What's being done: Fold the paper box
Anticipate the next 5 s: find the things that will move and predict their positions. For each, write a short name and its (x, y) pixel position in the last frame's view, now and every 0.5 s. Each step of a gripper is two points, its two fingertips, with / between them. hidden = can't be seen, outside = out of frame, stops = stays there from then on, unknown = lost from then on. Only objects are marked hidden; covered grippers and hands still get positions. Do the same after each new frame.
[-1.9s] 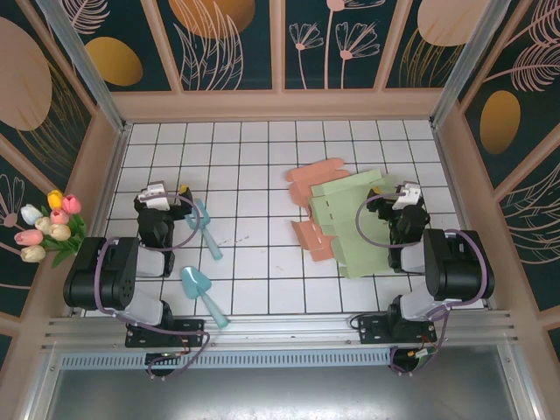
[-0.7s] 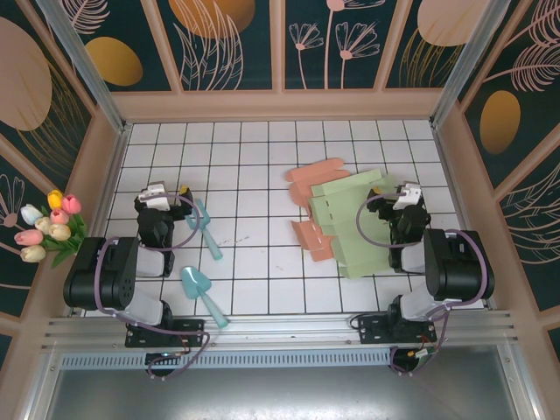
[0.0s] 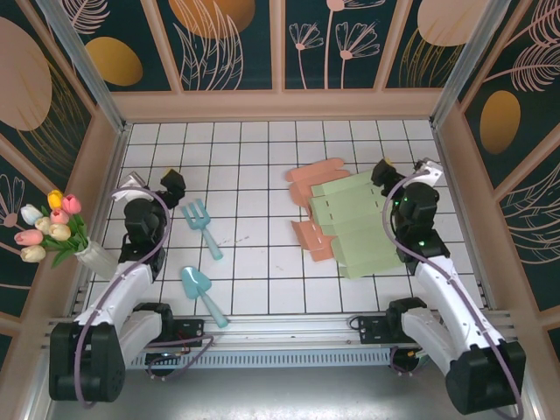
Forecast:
green paper box: (359, 223) (359, 223) (359, 223) (359, 223) (363, 219) (341, 214) (293, 213) (317, 216) (320, 199) (313, 213) (310, 218)
flat pink cardboard box blank: (329, 208) (329, 208) (329, 208) (329, 208) (330, 209) (333, 207) (336, 203) (379, 196) (396, 194) stops
robot's left gripper: (148, 186)/(171, 171) (199, 193)/(223, 181) (208, 197)/(233, 186) (211, 199)/(236, 188) (214, 200)/(238, 190) (204, 194)/(229, 183) (166, 205)/(189, 190) (166, 213)/(189, 196) (177, 214)/(201, 199) (172, 213)/(196, 197) (197, 219)/(220, 207)
robot's right gripper: (387, 161)/(414, 174) (319, 183)/(339, 184) (304, 190)/(317, 188) (307, 195)/(316, 193) (326, 188)/(327, 188) (303, 167)/(303, 167) (243, 180)/(243, 180) (265, 187)/(265, 187) (281, 161)/(282, 161) (254, 181)/(262, 178) (275, 163)/(296, 157)

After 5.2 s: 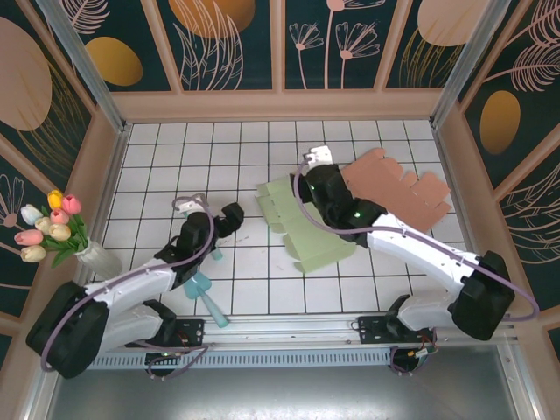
green paper box: (309, 219) (309, 219) (309, 219) (312, 215) (307, 223) (303, 226) (300, 228) (297, 228) (296, 227) (299, 223) (304, 224)
robot's left gripper: (213, 217)/(236, 206) (239, 213)/(263, 205) (248, 210)/(269, 203) (266, 197)/(267, 197) (268, 195)/(269, 195) (260, 201)/(261, 201) (259, 201)/(260, 202) (259, 202)/(260, 202) (238, 190)/(246, 192) (248, 199)/(250, 199) (270, 212)/(270, 212)
robot's right gripper: (298, 173)/(321, 167) (326, 188)/(349, 185) (325, 189)/(348, 186) (315, 189)/(339, 182) (304, 171)/(318, 151) (326, 186)/(330, 172) (330, 194)/(332, 183) (329, 197)/(331, 190) (331, 195)/(331, 195) (328, 190)/(328, 190) (331, 194)/(331, 194)

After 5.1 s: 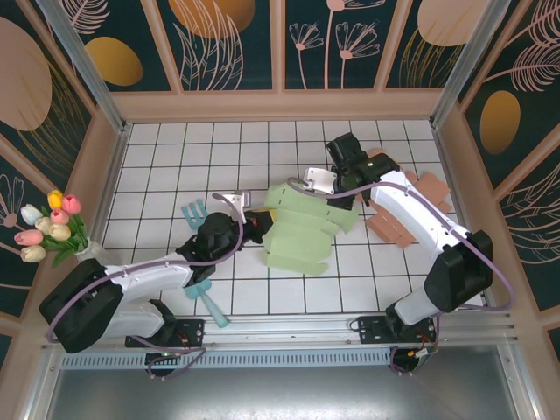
green paper box: (304, 225) (306, 229) (302, 227) (298, 226) (301, 223) (302, 221) (302, 219) (299, 220) (311, 234) stops
robot's left gripper: (273, 211)/(273, 212) (272, 190)/(272, 190) (281, 190)/(282, 190) (287, 195)/(288, 195) (263, 208)/(264, 208) (254, 204)/(254, 204) (263, 203)/(264, 203) (264, 208)/(265, 208) (236, 219)/(237, 219) (240, 220)/(245, 221) (249, 223)/(257, 227)
robot's right gripper: (332, 194)/(332, 193) (335, 199)/(335, 199) (331, 196)/(331, 196) (327, 197)/(328, 197) (333, 197)/(333, 197) (333, 197)/(333, 197) (328, 196)/(328, 196) (326, 193)/(326, 193) (326, 196)/(326, 196) (317, 193)/(317, 193) (318, 195)/(318, 194)

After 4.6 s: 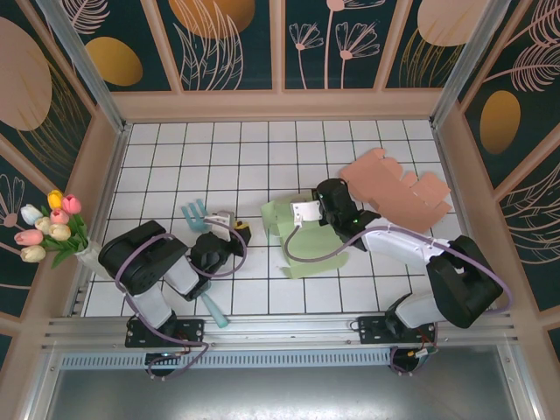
robot's left gripper: (242, 223)/(248, 224) (250, 222)/(259, 226) (257, 222)/(264, 225) (262, 221)/(269, 224) (265, 224)/(271, 226) (273, 225)/(279, 227) (273, 222)/(280, 225) (274, 220)/(281, 222) (275, 215)/(282, 217) (275, 210)/(279, 211) (269, 209)/(270, 209)
robot's right gripper: (317, 193)/(317, 193) (318, 195)/(318, 195) (318, 198)/(318, 198) (318, 198)/(318, 198) (318, 198)/(318, 198) (317, 200)/(317, 200) (316, 204)/(316, 204) (317, 207)/(317, 207) (317, 208)/(317, 208) (317, 209)/(317, 208) (310, 208)/(310, 208)

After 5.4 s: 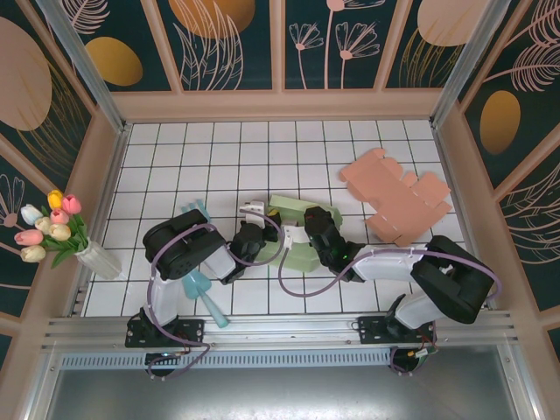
green paper box: (300, 233) (300, 232) (297, 233) (294, 234) (292, 235) (292, 236) (290, 236) (285, 236) (279, 236) (276, 234) (275, 235)
robot's left gripper: (267, 209)/(276, 210) (271, 204)/(272, 204) (263, 205)/(270, 206) (266, 207)/(267, 207) (252, 213)/(264, 215) (250, 214)/(262, 216) (262, 205)/(266, 205) (260, 205)/(262, 205) (253, 207)/(255, 207) (246, 206)/(248, 206) (243, 210)/(245, 210)
robot's right gripper: (311, 209)/(311, 209) (309, 210)/(309, 209) (308, 210)/(308, 210) (306, 210)/(306, 210) (305, 211)/(305, 211) (305, 210)/(305, 210) (305, 210)/(305, 210) (298, 215)/(300, 206) (299, 186)/(314, 178) (291, 195)/(309, 195) (287, 199)/(303, 201)

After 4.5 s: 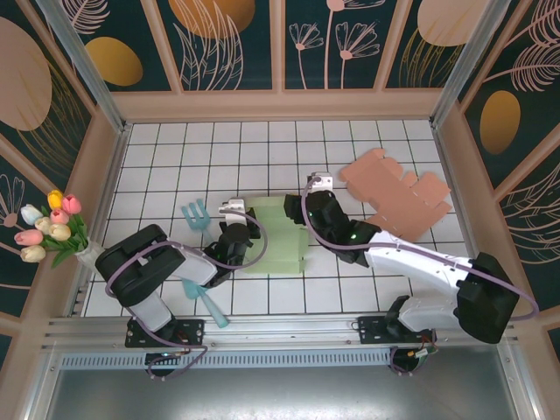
robot's right gripper: (291, 195)/(309, 195) (287, 199)/(303, 201) (281, 202)/(297, 203) (282, 201)/(299, 201) (273, 203)/(289, 204) (280, 211)/(294, 212) (300, 212)/(316, 212) (296, 211)/(311, 211) (287, 219)/(300, 217) (289, 221)/(304, 218) (313, 200)/(331, 192)

